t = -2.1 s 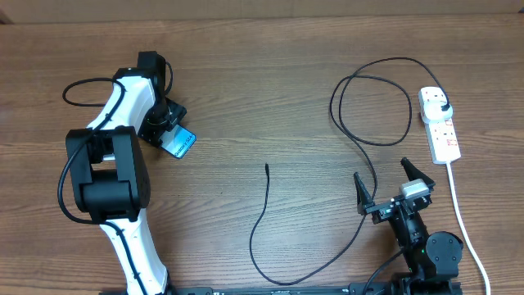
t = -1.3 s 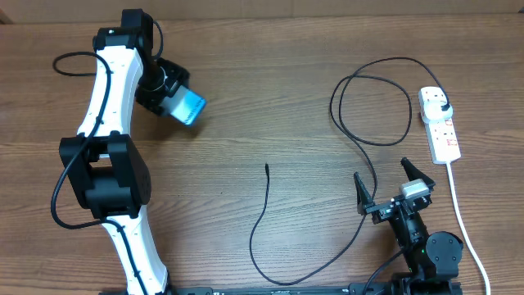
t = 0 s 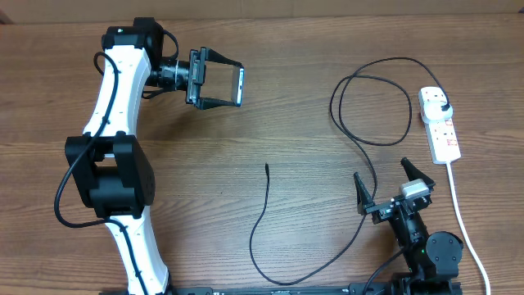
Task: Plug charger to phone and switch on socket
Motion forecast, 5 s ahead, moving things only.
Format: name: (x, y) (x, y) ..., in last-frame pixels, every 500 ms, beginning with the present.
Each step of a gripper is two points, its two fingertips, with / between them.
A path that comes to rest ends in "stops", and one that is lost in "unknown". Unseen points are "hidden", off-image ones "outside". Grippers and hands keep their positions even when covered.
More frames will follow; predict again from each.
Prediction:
blue-screen smartphone: (238, 85) (239, 85) (239, 85) (236, 91) (229, 104) (221, 117) (219, 116) (220, 116) (224, 117) (245, 123) (261, 127)
robot's left gripper: (236, 98)/(239, 65) (236, 98)/(239, 65) (236, 98)/(239, 65) (234, 102)/(239, 69) (208, 124)/(221, 98) (211, 127)/(228, 104) (210, 126)/(227, 104) (210, 126)/(226, 103) (214, 127)/(228, 104) (237, 133)/(250, 109) (259, 140)/(272, 116)
robot's right gripper: (358, 175)/(401, 160) (358, 175)/(401, 160) (358, 175)/(401, 160) (358, 175)/(401, 160) (358, 175)/(401, 160) (359, 173)/(403, 158) (369, 166)/(413, 156) (360, 115)/(395, 120) (320, 102)/(334, 120) (287, 120)/(305, 138) (273, 131)/(296, 146)

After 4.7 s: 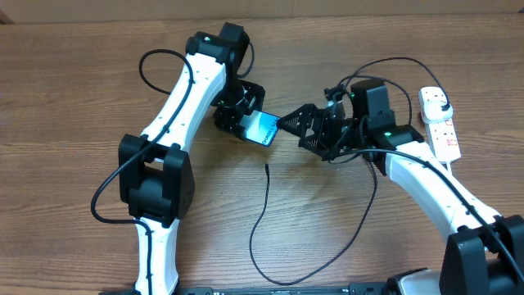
blue-screen smartphone: (254, 125) (266, 129) (277, 134) (284, 135) (287, 133) (288, 133) (295, 117) (306, 91) (302, 78) (295, 70) (290, 63)
robot's left gripper: (247, 136)/(260, 112) (264, 141)/(276, 116) (274, 144)/(285, 119) (282, 145)/(294, 120) (285, 145)/(297, 119) (286, 144)/(298, 119) (269, 140)/(291, 107) (248, 103)/(272, 70) (242, 65)/(261, 23) (250, 62)/(268, 18) (261, 69)/(280, 28)
robot's right gripper: (278, 127)/(299, 142) (276, 128)/(300, 144) (281, 128)/(297, 141) (287, 133)/(295, 140) (291, 135)/(294, 137) (293, 135)/(293, 135) (301, 131)/(301, 131) (317, 99)/(317, 99) (316, 64)/(316, 64) (296, 65)/(296, 66) (291, 66)/(291, 66)

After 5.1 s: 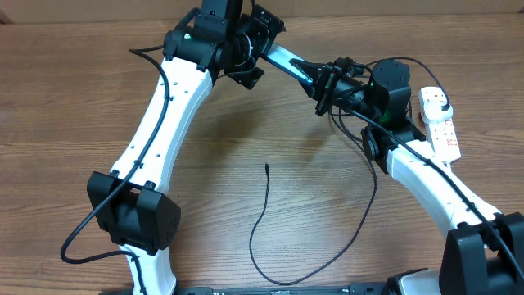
blue-screen smartphone: (290, 63) (291, 63) (292, 64) (285, 64) (269, 61) (230, 59) (191, 56) (183, 56) stops
robot's left gripper: (261, 69)/(280, 28) (265, 60)/(277, 35) (273, 47)/(274, 44) (272, 49)/(273, 48) (248, 43)/(249, 42) (196, 33)/(196, 33) (180, 32)/(180, 32) stops
robot's right gripper: (291, 66)/(291, 66) (291, 66)/(291, 66) (292, 66)/(292, 66) (292, 61)/(288, 74) (303, 51)/(295, 85) (298, 81)/(303, 107) (283, 108)/(308, 127) (262, 157)/(301, 159) (270, 169)/(297, 169) (253, 177)/(280, 175) (257, 182)/(280, 180)

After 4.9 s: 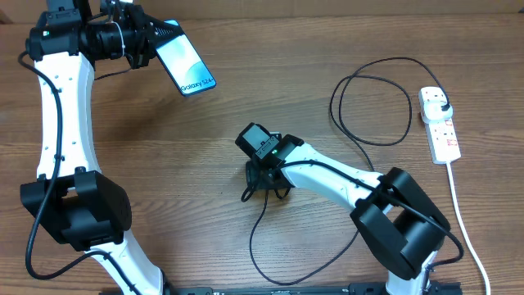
blue-screen smartphone: (182, 57) (182, 57) (182, 57) (181, 43) (180, 29) (178, 16) (194, 19) (198, 18) stops
black charger cable: (360, 156) (360, 156) (360, 156) (352, 148) (343, 141) (334, 134) (332, 131) stops
robot's left gripper: (180, 32)/(180, 32) (180, 32)/(180, 32) (180, 32)/(180, 32) (181, 15)/(181, 14) outside outside outside outside stops
robot's right gripper: (256, 182)/(280, 179) (264, 180)/(271, 179) (268, 179)/(268, 179) (252, 144)/(252, 144) (226, 107)/(226, 107) (222, 91)/(222, 91) (222, 82)/(222, 82) (222, 75)/(222, 75) stops

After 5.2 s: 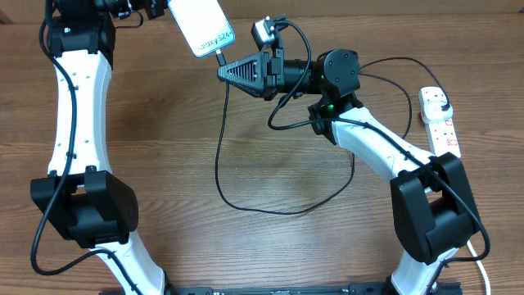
blue-screen smartphone: (199, 17) (199, 16) (199, 22) (199, 26) (200, 22) (201, 18) (208, 23) (188, 22) stops
black charger cable: (330, 129) (330, 129) (330, 130) (330, 131) (330, 130) (329, 129) (329, 130) (342, 145) (357, 155) stops
robot's right gripper: (222, 72)/(222, 72) (221, 70)/(221, 70) (220, 76)/(220, 76) (219, 81)/(219, 81) (219, 75)/(219, 75) (219, 70)/(219, 70) (222, 75)/(222, 75) (257, 134)/(257, 134) (308, 172)/(308, 172) (296, 164)/(314, 173) (292, 159)/(318, 173)

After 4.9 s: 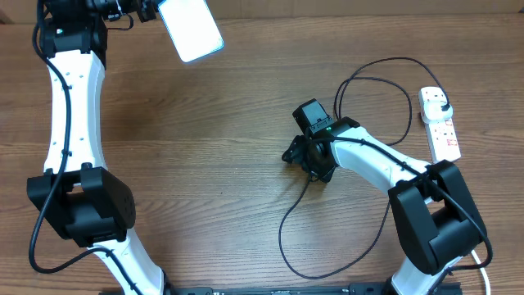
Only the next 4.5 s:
blue-screen smartphone: (189, 23) (189, 23) (189, 23) (189, 23) (189, 23) (190, 23) (198, 25) (224, 31) stops
black charger cable: (359, 157) (358, 156) (358, 156) (356, 155) (350, 149) (345, 144) (344, 141) (340, 138) (339, 135) (338, 134)
robot's right gripper: (293, 160)/(317, 173) (293, 159)/(320, 173) (292, 158)/(321, 173) (306, 165)/(313, 168) (303, 164)/(303, 164) (233, 123)/(233, 123) (234, 118)/(234, 118) (234, 103)/(234, 103) (243, 86)/(242, 86) (243, 86)/(243, 86)

